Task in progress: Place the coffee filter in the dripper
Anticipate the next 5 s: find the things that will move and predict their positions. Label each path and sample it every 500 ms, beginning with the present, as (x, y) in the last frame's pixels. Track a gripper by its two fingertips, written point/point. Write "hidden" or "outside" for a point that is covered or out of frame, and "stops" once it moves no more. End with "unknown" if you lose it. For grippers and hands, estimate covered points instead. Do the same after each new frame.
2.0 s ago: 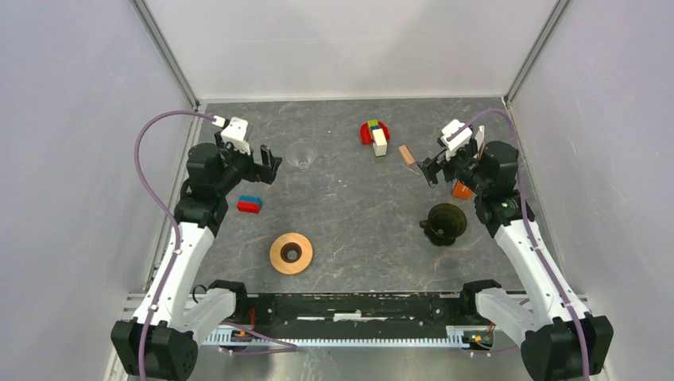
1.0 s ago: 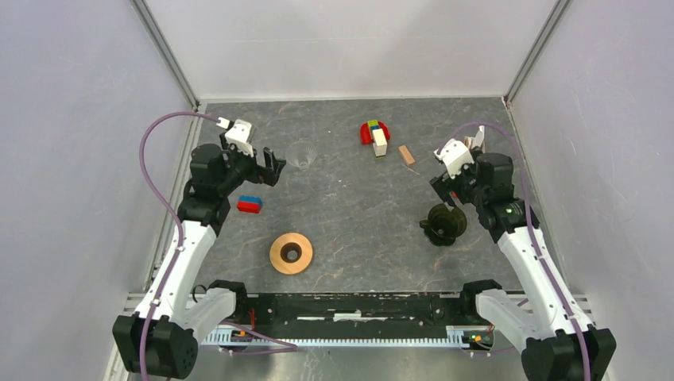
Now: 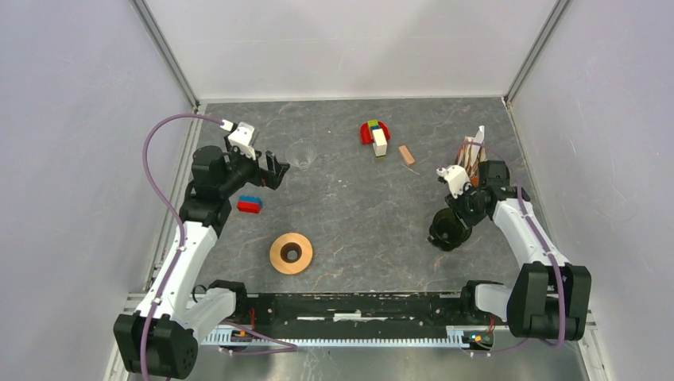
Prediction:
dark green glass server: (449, 229) (424, 215) (377, 212) (356, 209) stops
wooden ring holder: (291, 254) (291, 254) (291, 254) (291, 254) (291, 254) (291, 254) (291, 255) (292, 253) (317, 226) (351, 191) (356, 194)
robot's left gripper: (262, 153)/(287, 164) (262, 153)/(288, 164) (267, 170)/(289, 186) (269, 192)/(287, 213) (284, 219)/(290, 247) (281, 227)/(285, 252) (287, 230)/(291, 254) (289, 238)/(291, 247) (311, 192)/(317, 201) (339, 176)/(347, 183) (344, 182)/(353, 189)
robot's right gripper: (456, 221)/(462, 217) (434, 205)/(434, 205) (370, 203)/(370, 203) (364, 197)/(364, 196) (359, 196)/(367, 186) (365, 185)/(375, 168) (370, 193)/(381, 175) (374, 194)/(385, 176) (376, 183)/(388, 164) (413, 172)/(431, 157) (415, 181)/(434, 165)

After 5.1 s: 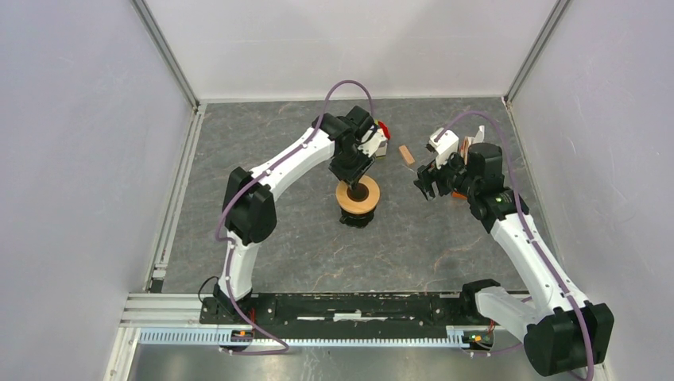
robot's left gripper: (345, 182)/(353, 189) (345, 185)/(353, 192) (345, 186)/(353, 192) (344, 186)/(352, 193) (344, 185)/(353, 193) (341, 180)/(358, 195) (300, 149)/(320, 158) (279, 148)/(296, 152) (285, 149)/(293, 150) (292, 154)/(293, 154) (297, 156)/(297, 156)
robot's right gripper: (414, 181)/(434, 165) (413, 181)/(433, 164) (414, 181)/(433, 164) (414, 182)/(433, 165) (414, 182)/(434, 164) (414, 182)/(434, 165) (414, 182)/(434, 165) (413, 183)/(434, 166) (413, 185)/(433, 168) (413, 185)/(434, 168) (395, 177)/(412, 157)

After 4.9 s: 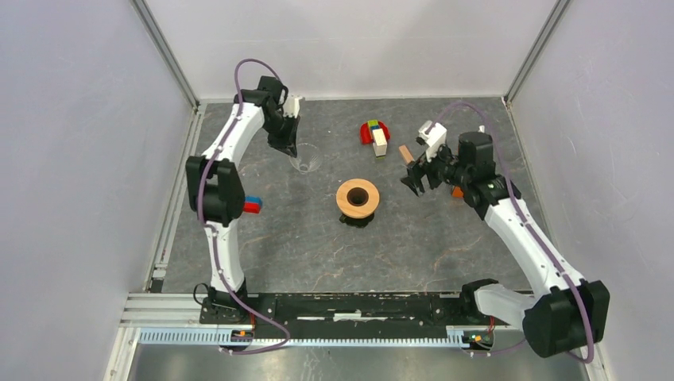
clear glass dripper: (305, 158) (345, 172) (359, 184) (360, 182) (361, 183) (362, 186) stops
robot's left gripper: (296, 155)/(296, 155) (334, 166)/(334, 166) (348, 179)/(348, 179) (350, 177)/(350, 177) (350, 178)/(350, 178) (350, 182)/(350, 182) (346, 186)/(346, 186) stops
robot's right gripper: (401, 179)/(419, 159) (363, 172)/(375, 152) (370, 166)/(381, 155) (374, 179)/(383, 171) (374, 176)/(375, 175) (374, 176)/(374, 176) (370, 178)/(370, 178) stops

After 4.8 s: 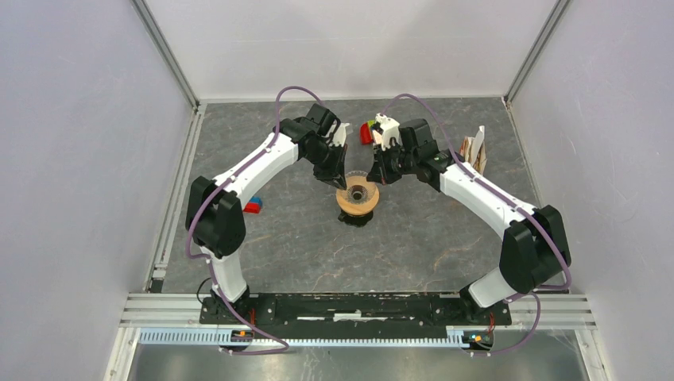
robot's left gripper: (346, 189)/(346, 189) (346, 189)/(346, 189) (346, 190)/(346, 190) (347, 190)/(347, 190) (347, 190)/(347, 190) (347, 191)/(347, 191) (351, 193)/(352, 193) (352, 195)/(358, 196) (346, 191)/(356, 192) (348, 188)/(352, 189) (346, 186)/(350, 186)

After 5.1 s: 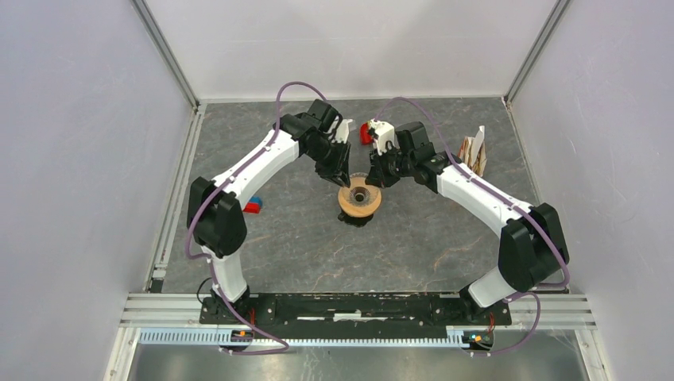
white paper coffee filter: (478, 144) (478, 144) hidden (478, 144) (478, 144) (478, 144) (483, 130) (440, 133) (392, 156) (377, 170) (370, 164)
robot's left gripper: (346, 185)/(349, 186) (344, 184)/(350, 184) (334, 170)/(350, 172) (328, 154)/(349, 160) (328, 151)/(350, 158) (324, 153)/(346, 163) (325, 151)/(346, 162) (327, 139)/(348, 153) (352, 145)/(359, 166) (363, 178)/(363, 181) (360, 177)/(360, 177)
robot's right gripper: (366, 181)/(367, 181) (359, 178)/(367, 173) (371, 163)/(388, 150) (461, 130)/(487, 123) (482, 139)/(503, 135) (475, 145)/(482, 144) (483, 128)/(483, 128) (462, 105)/(462, 105) (380, 160)/(380, 160) (373, 169)/(373, 169) (373, 179)/(375, 163)

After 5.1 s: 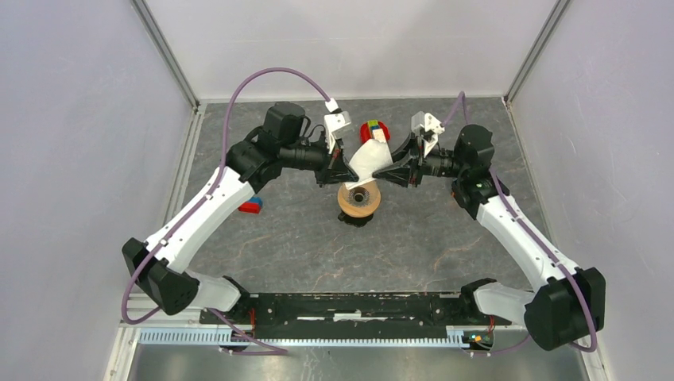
white paper coffee filter: (369, 162) (364, 170) (366, 181) stops
robot's left gripper: (359, 178)/(359, 178) (344, 176)/(349, 199) (329, 166)/(334, 186) (339, 169)/(344, 187) (340, 170)/(344, 187) (339, 174)/(343, 191) (344, 170)/(347, 187) (343, 166)/(347, 181) (345, 166)/(348, 180) (342, 166)/(346, 177) (340, 171)/(343, 183)
robot's right gripper: (373, 174)/(373, 167) (371, 181)/(371, 181) (374, 189)/(374, 189) stops

